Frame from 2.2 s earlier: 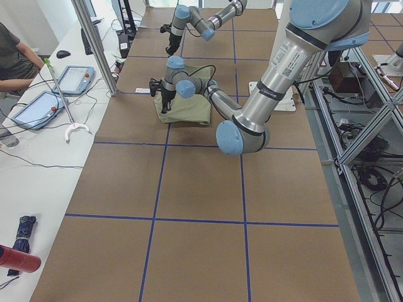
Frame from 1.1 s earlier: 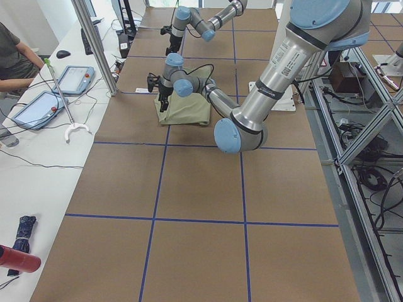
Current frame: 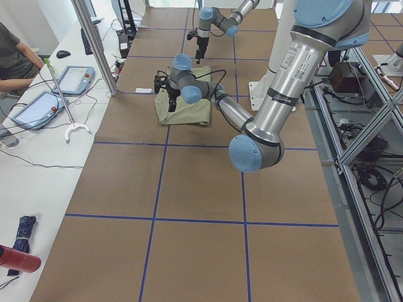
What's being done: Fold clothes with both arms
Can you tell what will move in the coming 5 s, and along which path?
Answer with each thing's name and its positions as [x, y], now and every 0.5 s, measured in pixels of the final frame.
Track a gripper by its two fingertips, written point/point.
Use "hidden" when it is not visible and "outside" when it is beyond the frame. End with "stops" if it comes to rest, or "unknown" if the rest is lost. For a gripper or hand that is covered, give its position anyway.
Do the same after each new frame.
olive green garment: [185, 96] [185, 96] [185, 96] [186, 94] [188, 93] [194, 89] [209, 82] [218, 78] stops
robot's left gripper: [171, 111]/[171, 98] [172, 116]/[172, 102] [172, 115]/[172, 101] [172, 113]/[172, 99] [172, 112]/[172, 98] [173, 109]/[173, 95] [173, 107]/[173, 93] [179, 106]/[180, 92] [204, 107]/[202, 94] [221, 107]/[217, 95] [220, 107]/[216, 97]
robot's right gripper: [200, 65]/[204, 60] [206, 70]/[210, 64] [208, 71]/[211, 66] [210, 71]/[210, 69] [211, 68]/[211, 68] [226, 63]/[226, 63] [253, 59]/[253, 59] [258, 60]/[258, 57] [234, 54]/[238, 49] [224, 49]/[228, 46] [222, 48]/[227, 46]

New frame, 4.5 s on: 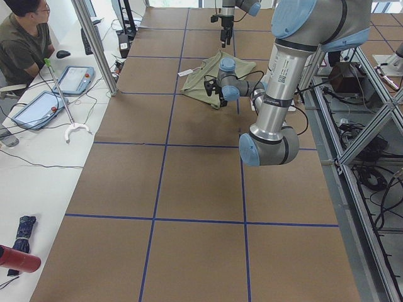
olive green garment: [218, 78] [218, 78] [218, 78] [215, 80] [209, 84] [204, 88] [197, 90] [191, 92] [184, 94] stops
robot's left gripper: [221, 107]/[217, 95] [220, 107]/[216, 97] [219, 109]/[216, 100] [218, 105]/[217, 104] [208, 106]/[207, 105] [182, 111]/[182, 110] [158, 110]/[158, 109] [146, 103]/[146, 102] [143, 104]/[144, 96] [143, 108]/[147, 97] [158, 108]/[162, 97]
robot's right gripper: [224, 49]/[228, 46] [222, 48]/[227, 46] [222, 48]/[227, 46] [222, 48]/[227, 45] [222, 47]/[226, 45] [219, 45]/[224, 43] [218, 45]/[223, 43] [218, 45]/[223, 43] [215, 48]/[220, 46] [209, 55]/[213, 51] [206, 66]/[207, 60]

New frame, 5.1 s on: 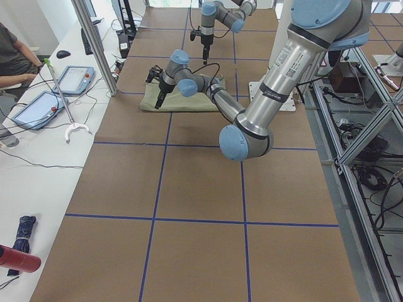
robot's left gripper: [160, 107]/[165, 96] [170, 105]/[174, 94] [172, 106]/[176, 94] [173, 106]/[177, 95] [173, 106]/[177, 95] [173, 107]/[177, 95] [174, 107]/[178, 95] stops
robot's right gripper: [206, 68]/[207, 61] [213, 78]/[209, 70] [217, 81]/[212, 73] [218, 82]/[214, 74] [219, 82]/[214, 74] [219, 81]/[214, 73] [217, 79]/[213, 71] [217, 72]/[213, 64] [210, 74]/[206, 66] [204, 80]/[201, 74] [201, 82]/[199, 78]

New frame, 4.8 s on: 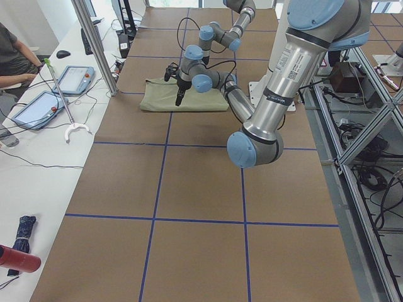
robot's left gripper: [177, 106]/[181, 94] [177, 106]/[181, 94] [177, 106]/[181, 94] [177, 106]/[181, 94] [176, 105]/[180, 94] [176, 105]/[180, 94] [176, 105]/[180, 94] [176, 105]/[180, 94] [175, 100]/[179, 88] [174, 94]/[179, 82] [174, 93]/[179, 80]
robot's right gripper: [202, 82]/[199, 77] [201, 83]/[199, 78] [201, 83]/[200, 80] [201, 83]/[201, 81] [201, 82]/[201, 82] [202, 76]/[202, 76] [204, 72]/[203, 72] [199, 71]/[196, 64] [188, 75]/[186, 67] [182, 79]/[179, 71] [179, 81]/[177, 72]

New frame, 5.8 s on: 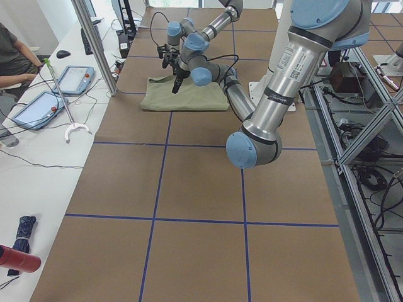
robot's left gripper: [174, 93]/[179, 80] [174, 93]/[179, 80] [172, 93]/[177, 80] [170, 93]/[175, 80] [169, 93]/[174, 80] [169, 93]/[174, 80] [169, 92]/[174, 80] [169, 92]/[174, 80] [171, 93]/[176, 80] [184, 98]/[185, 84] [204, 104]/[201, 91]
robot's right gripper: [175, 75]/[172, 67] [173, 73]/[170, 65] [166, 76]/[163, 67] [162, 80]/[159, 72] [162, 82]/[159, 73] [162, 82]/[160, 73] [160, 80]/[158, 71] [158, 76]/[156, 68] [157, 74]/[155, 66] [170, 67]/[167, 59] [189, 62]/[187, 55]

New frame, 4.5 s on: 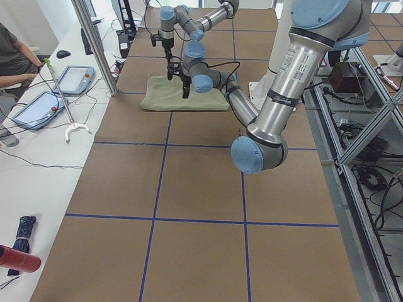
robot's left gripper: [184, 98]/[185, 84] [205, 104]/[201, 91] [221, 108]/[216, 97] [223, 111]/[218, 100] [224, 111]/[220, 102] [225, 110]/[221, 103] [226, 112]/[222, 105] [225, 110]/[223, 106] [225, 108]/[225, 107] [226, 105]/[225, 105] [226, 104]/[226, 103]
robot's right gripper: [170, 67]/[168, 59] [189, 61]/[188, 55] [199, 61]/[198, 54] [201, 62]/[200, 56] [202, 63]/[200, 56] [202, 63]/[200, 57] [201, 63]/[200, 57] [201, 62]/[199, 56] [200, 62]/[199, 55] [202, 63]/[202, 57] [213, 69]/[216, 62]

